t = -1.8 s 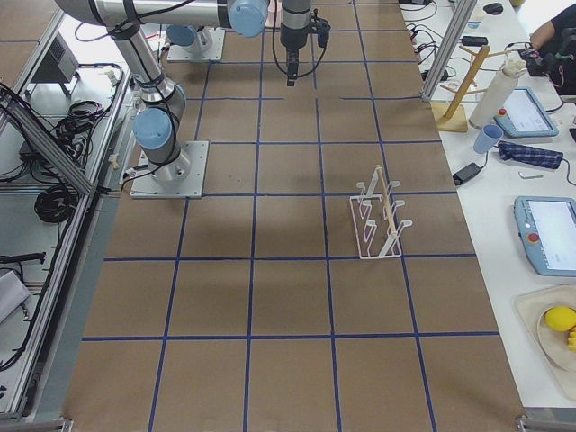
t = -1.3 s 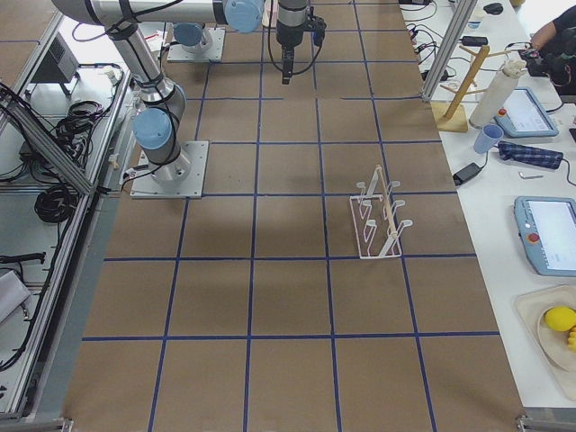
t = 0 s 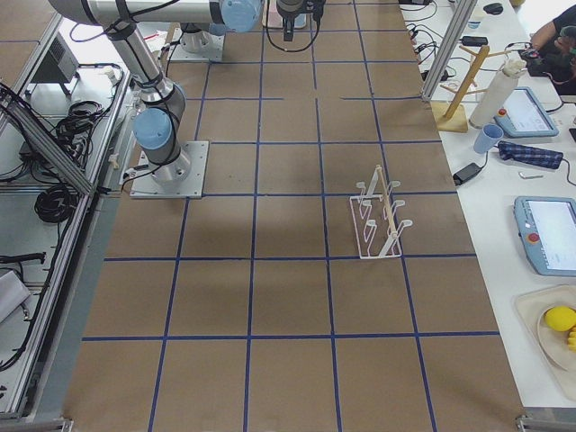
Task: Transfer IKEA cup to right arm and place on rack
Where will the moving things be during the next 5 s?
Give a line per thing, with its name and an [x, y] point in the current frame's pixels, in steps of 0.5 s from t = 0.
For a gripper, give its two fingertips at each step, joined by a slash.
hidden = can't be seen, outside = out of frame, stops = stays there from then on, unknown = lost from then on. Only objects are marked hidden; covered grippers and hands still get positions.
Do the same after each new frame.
robot's right gripper: [289, 4]/[288, 32] outside/[287, 9] outside outside/[286, 1] outside outside outside outside stops

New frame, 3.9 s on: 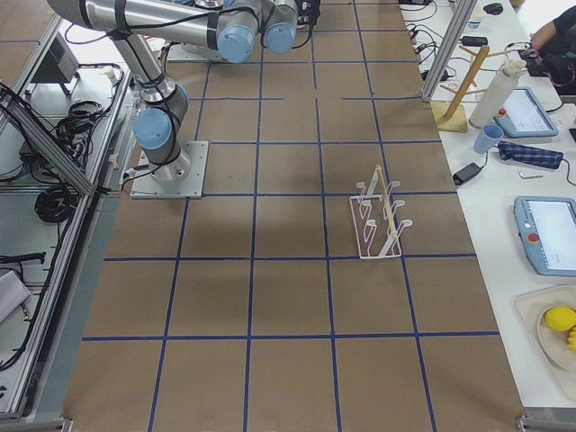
robot's right gripper: outside outside outside outside/[291, 1] outside/[289, 1] outside outside outside outside outside outside

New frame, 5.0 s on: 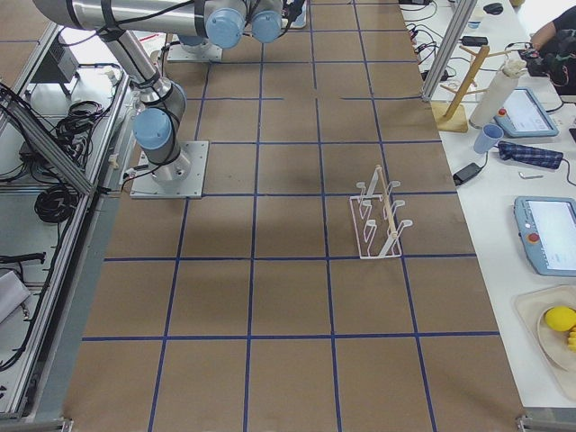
pale grey plastic cup: hidden hidden hidden hidden [296, 41] [304, 61] [318, 99] [332, 124] [346, 148] [359, 170] [361, 174]
robot's left gripper: outside outside outside outside outside [288, 11]/[286, 7] [296, 12]/[294, 19] outside/[293, 4] outside outside outside
robot's right gripper: outside outside outside outside [302, 11]/[295, 32] [306, 52]/[304, 73] [318, 90]/[322, 107] [340, 123]/[346, 138] [349, 154]/[355, 171] [355, 164]/[360, 181] [356, 167]/[361, 183]

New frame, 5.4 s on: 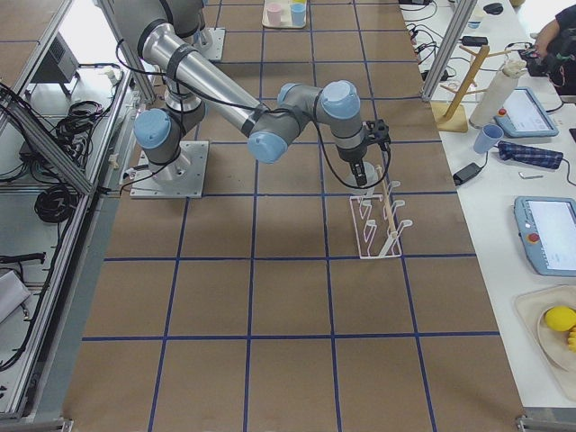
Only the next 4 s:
pale grey plastic cup: [363, 177] [362, 181] [362, 184] [361, 186] stops
robot's right gripper: [357, 169]/[362, 186] [357, 174]/[362, 191] [355, 177]/[360, 194] [354, 180]/[358, 196] [354, 181]/[357, 198] [352, 176]/[357, 200] [341, 157]/[345, 182] [313, 114]/[314, 138] [302, 79]/[302, 97]

